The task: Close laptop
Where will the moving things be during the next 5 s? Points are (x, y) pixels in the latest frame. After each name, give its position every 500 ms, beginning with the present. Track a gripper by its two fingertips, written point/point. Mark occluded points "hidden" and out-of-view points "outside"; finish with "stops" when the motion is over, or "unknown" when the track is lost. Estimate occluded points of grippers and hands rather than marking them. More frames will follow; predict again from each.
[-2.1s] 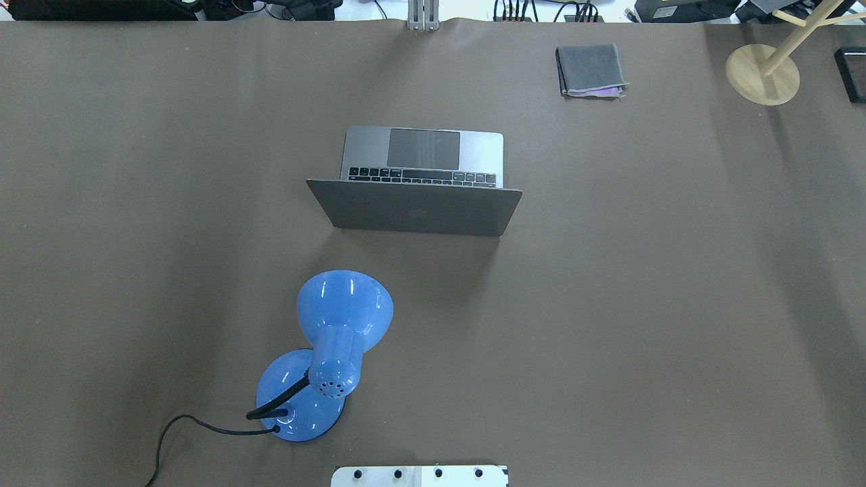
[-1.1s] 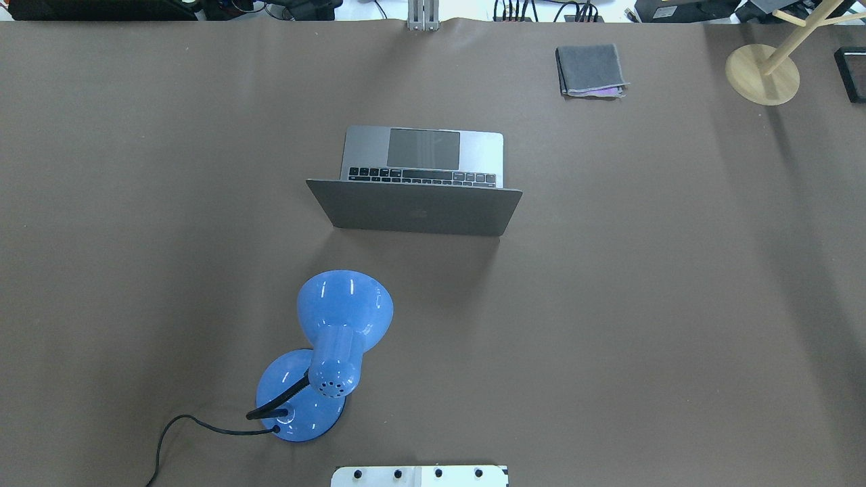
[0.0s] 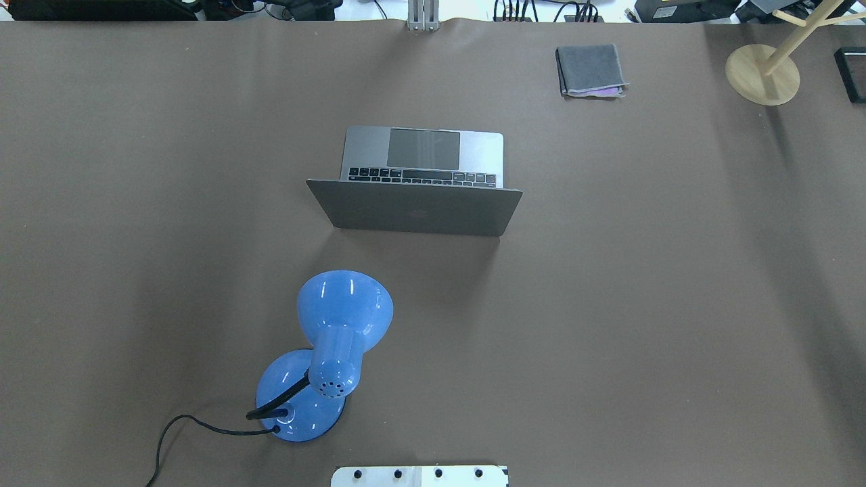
robot's left gripper: outside outside (89, 152)/(118, 148) (197, 199)/(204, 197) (280, 227)/(280, 227) (320, 232)/(320, 232) (332, 225)/(332, 225) (338, 215)/(338, 215) (334, 188)/(334, 188) (334, 160)/(334, 160) (337, 140)/(337, 140)
robot's right gripper: outside (852, 165)/outside (742, 184)/(780, 191) (686, 221)/(695, 225) (588, 227)/(588, 227) (524, 231)/(524, 231) (495, 214)/(495, 214) (499, 195)/(499, 195) (503, 189)/(503, 189) (500, 176)/(500, 176) (499, 146)/(499, 146)

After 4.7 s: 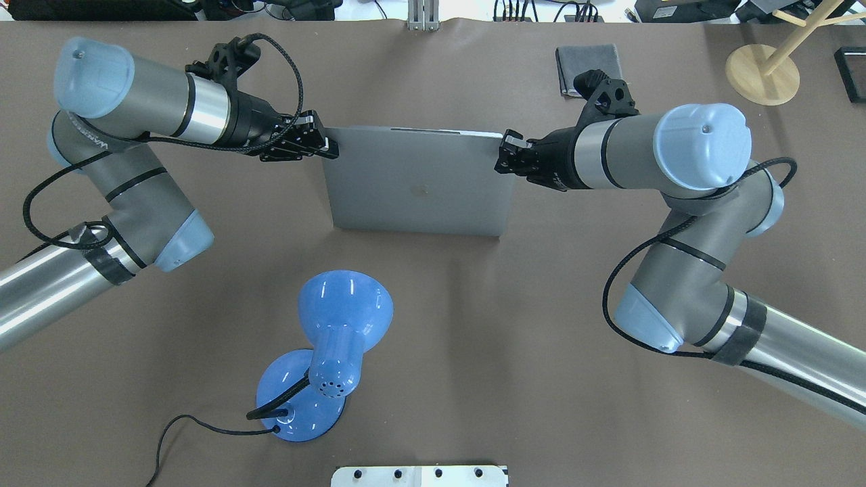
robot's left gripper: (336, 152)/(336, 152) (340, 132)/(340, 132) (342, 119)/(342, 119) (359, 131)/(359, 131) (359, 116)/(359, 116) (256, 109)/(268, 108) (61, 107)/(112, 118) outside outside outside outside
robot's right gripper: (498, 164)/(498, 164) (501, 138)/(501, 138) (501, 133)/(501, 133) (502, 137)/(502, 137) (513, 116)/(514, 116) (605, 106)/(621, 110) (755, 146)/(814, 146) outside outside outside outside

